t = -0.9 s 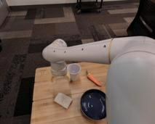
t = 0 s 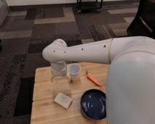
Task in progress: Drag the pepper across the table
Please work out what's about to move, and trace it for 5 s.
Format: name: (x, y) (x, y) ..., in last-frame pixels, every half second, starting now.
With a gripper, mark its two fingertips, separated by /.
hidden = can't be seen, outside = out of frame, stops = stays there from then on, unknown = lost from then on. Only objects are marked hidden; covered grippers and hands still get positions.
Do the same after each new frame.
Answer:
robot's right gripper: (55, 81)/(70, 79) (55, 81)/(70, 79) (55, 81)/(70, 79) (55, 81)/(70, 79) (55, 81)/(70, 79) (55, 81)/(70, 79) (55, 81)/(70, 79) (55, 81)/(70, 79) (58, 82)/(73, 79) (63, 84)/(76, 77) (70, 84)/(80, 72)

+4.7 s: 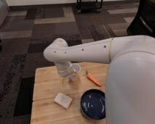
robot's right gripper: (65, 85)/(77, 76) (71, 84)/(80, 72) (73, 83)/(82, 71) (78, 79)/(86, 67) (84, 77)/(91, 66) (84, 77)/(91, 66) (84, 76)/(90, 65) (91, 76)/(96, 65) (91, 76)/(96, 65) (92, 78)/(96, 67) (93, 81)/(97, 70)

